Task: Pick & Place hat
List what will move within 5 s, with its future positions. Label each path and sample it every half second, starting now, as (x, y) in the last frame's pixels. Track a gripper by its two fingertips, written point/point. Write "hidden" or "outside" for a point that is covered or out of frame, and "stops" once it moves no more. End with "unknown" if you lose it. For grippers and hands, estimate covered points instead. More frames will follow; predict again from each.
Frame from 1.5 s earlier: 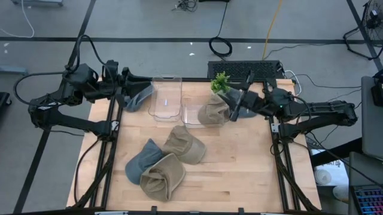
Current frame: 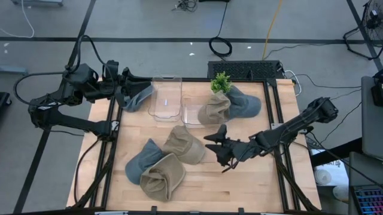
tan baseball cap: (184, 145) (184, 145) (184, 145) (184, 145) (184, 145) (184, 145) (183, 144) (183, 144) (185, 142) (188, 136) (189, 127)
robot's left gripper: (151, 80)/(151, 83) (151, 80)/(151, 83) (152, 81)/(152, 85) (156, 84)/(156, 88) (156, 84)/(156, 88) (156, 84)/(156, 87) (156, 86)/(155, 90) (156, 86)/(155, 90) (156, 86)/(155, 89) (155, 82)/(154, 86) (154, 81)/(154, 85)
robot's right gripper: (205, 145)/(204, 138) (206, 154)/(204, 147) (218, 155)/(215, 149) (216, 157)/(214, 151) (212, 154)/(210, 148) (206, 155)/(204, 149) (200, 153)/(197, 147) (198, 151)/(198, 150) (200, 146)/(200, 146) (205, 140)/(205, 140) (204, 129)/(204, 129)

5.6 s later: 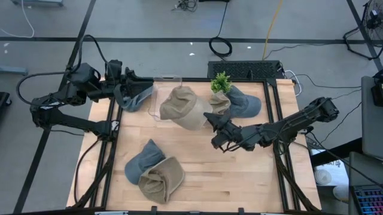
tan baseball cap: (186, 108) (189, 89) (192, 71) (194, 59) (195, 53) (192, 55) (190, 57) (188, 61) (182, 65) (175, 69) (167, 74)
robot's left gripper: (154, 80)/(153, 83) (153, 72)/(151, 75) (156, 69)/(152, 72) (168, 72)/(166, 75) (179, 70)/(176, 73) (189, 70)/(187, 73) (191, 68)/(188, 71) (191, 72)/(190, 72) (188, 78)/(188, 78) (175, 84)/(175, 84) (159, 92)/(159, 92)
robot's right gripper: (204, 114)/(204, 114) (209, 99)/(209, 99) (214, 76)/(214, 76) (217, 69)/(217, 69) (219, 65)/(219, 65) (219, 65)/(219, 65) (212, 70)/(212, 70) (212, 70)/(212, 70) (211, 77)/(213, 75) (213, 99)/(219, 92) (216, 97)/(224, 89)

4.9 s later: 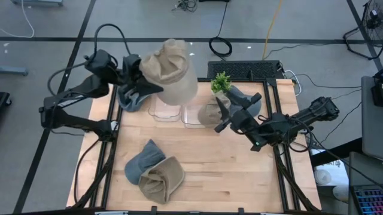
tan baseball cap: (169, 72) (157, 81) (150, 87) (148, 90) (160, 95) (172, 99) (185, 105) (195, 113) (197, 116) (199, 120) (200, 121)
robot's left gripper: (162, 89)/(162, 90) (151, 98)/(151, 98) (147, 104)/(147, 104) (146, 106)/(146, 106) (154, 112)/(154, 112) (165, 113)/(165, 113) (175, 120)/(175, 120) (181, 127)/(181, 127) (181, 132)/(181, 133) (184, 134)/(184, 134) (185, 135)/(185, 135)
robot's right gripper: (216, 97)/(224, 90) (204, 102)/(211, 93) (193, 100)/(197, 91) (191, 94)/(195, 85) (192, 89)/(195, 80) (194, 93)/(196, 83) (196, 98)/(197, 88) (199, 105)/(199, 96) (198, 105)/(199, 96) (197, 113)/(196, 103) (195, 122)/(194, 114)

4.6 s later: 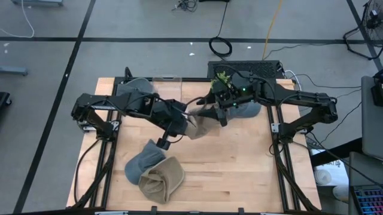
tan baseball cap: (199, 121) (200, 121) (200, 122) (205, 120) (213, 105) (211, 102) (210, 98) (211, 96) (211, 97) (209, 100) (211, 105)
robot's left gripper: (185, 134)/(185, 134) (185, 135)/(184, 135) (183, 135)/(183, 135) (184, 122)/(183, 128) (174, 99)/(175, 105) (153, 82)/(154, 87) (142, 80)/(144, 85) stops
robot's right gripper: (197, 114)/(197, 104) (194, 122)/(193, 116) (195, 116)/(195, 115) (207, 108)/(206, 108) (214, 96)/(214, 96) (210, 93)/(211, 93) (203, 91)/(204, 91) (203, 87)/(203, 86) (199, 87)/(200, 87) (198, 90)/(198, 90) (203, 100)/(203, 100)

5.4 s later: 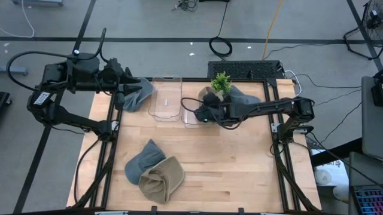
robot's left gripper: (141, 82)/(142, 87) (141, 81)/(142, 87) (142, 80)/(143, 85) (143, 91)/(145, 98) (143, 109)/(151, 113) (147, 122)/(156, 129) (151, 130)/(161, 137) (156, 144)/(165, 150) (156, 153)/(165, 160) (159, 160)/(168, 168) (163, 165)/(165, 168)
robot's right gripper: (205, 99)/(208, 98) (207, 96)/(215, 91) (195, 97)/(204, 87) (191, 107)/(198, 93) (199, 107)/(206, 92) (205, 106)/(211, 92) (206, 107)/(211, 92) (207, 116)/(210, 101) stops

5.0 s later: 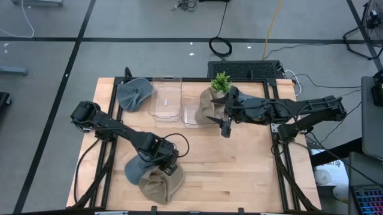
tan baseball cap: (161, 180) (171, 171) (171, 151) (166, 132) (161, 118) (154, 99) (159, 80) (159, 70) (163, 69) (166, 73) (171, 76)
robot's left gripper: (163, 165)/(165, 168) (169, 160)/(169, 160) (166, 138)/(166, 139) (161, 119)/(161, 119) (156, 108)/(156, 108) (150, 90)/(150, 90) (159, 75)/(159, 75) (163, 74)/(163, 74) (169, 77)/(169, 77) (171, 81)/(171, 81) (174, 88)/(174, 88)
robot's right gripper: (207, 116)/(210, 101) (208, 122)/(211, 109) (206, 120)/(209, 109) (203, 110)/(208, 101) (192, 106)/(197, 99) (188, 103)/(192, 100) (187, 105)/(188, 108) (194, 87)/(188, 94) (194, 79)/(189, 88) (193, 80)/(189, 88) (199, 84)/(199, 84)

